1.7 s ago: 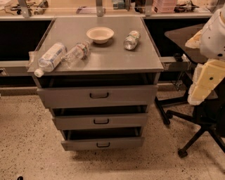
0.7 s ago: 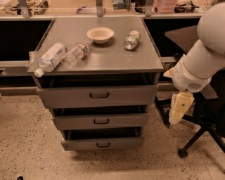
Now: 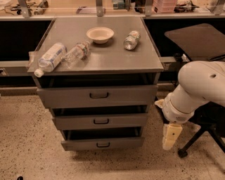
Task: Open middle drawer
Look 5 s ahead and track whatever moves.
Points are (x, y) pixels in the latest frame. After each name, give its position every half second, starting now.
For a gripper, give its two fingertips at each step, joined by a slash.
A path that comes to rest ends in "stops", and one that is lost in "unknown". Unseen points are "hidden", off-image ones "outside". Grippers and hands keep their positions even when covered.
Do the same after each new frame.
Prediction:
robot gripper: (155, 103)/(166, 148) (144, 108)/(156, 154) (133, 113)/(145, 155) (130, 112)/(141, 153) (126, 112)/(136, 150) (123, 110)/(133, 144) (122, 108)/(131, 138) (121, 108)/(128, 132) (122, 111)/(124, 126) (121, 113)/(123, 127) (121, 113)/(126, 133)

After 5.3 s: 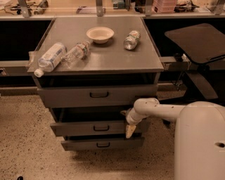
grey drawer with black handle: (101, 122) (101, 122) (101, 124) (101, 125) (101, 126) (101, 126) (101, 126) (101, 127) stops
robot gripper: (121, 112)/(128, 137) (121, 113)/(126, 138) (120, 121)/(124, 139) (120, 124)/(124, 142) (120, 125)/(128, 150) (119, 122)/(128, 152) (116, 125)/(123, 154) (113, 129)/(119, 154) (112, 130)/(117, 153) (112, 130)/(119, 156) (112, 130)/(119, 157)

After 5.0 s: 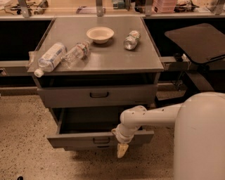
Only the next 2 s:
robot gripper: (112, 130)/(119, 157) (115, 134)/(118, 149) (115, 139)/(117, 146) stops

